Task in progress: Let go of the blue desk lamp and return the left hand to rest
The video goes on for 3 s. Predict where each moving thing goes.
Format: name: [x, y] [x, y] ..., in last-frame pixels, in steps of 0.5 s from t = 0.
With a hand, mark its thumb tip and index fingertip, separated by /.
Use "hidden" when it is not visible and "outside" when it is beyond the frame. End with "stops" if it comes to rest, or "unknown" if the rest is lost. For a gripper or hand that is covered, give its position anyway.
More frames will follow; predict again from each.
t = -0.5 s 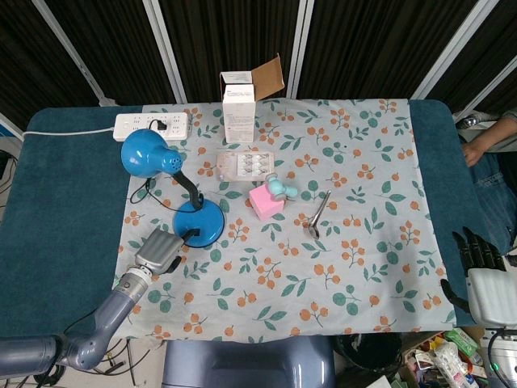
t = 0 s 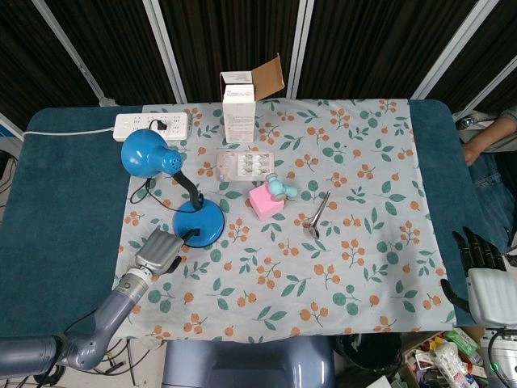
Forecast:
left robot hand: [179, 258]/[198, 232] [180, 258]/[198, 232] [181, 259]/[198, 232] [182, 261]/[199, 233] [175, 260]/[192, 227] [135, 259]/[148, 214] [91, 259]/[98, 208]

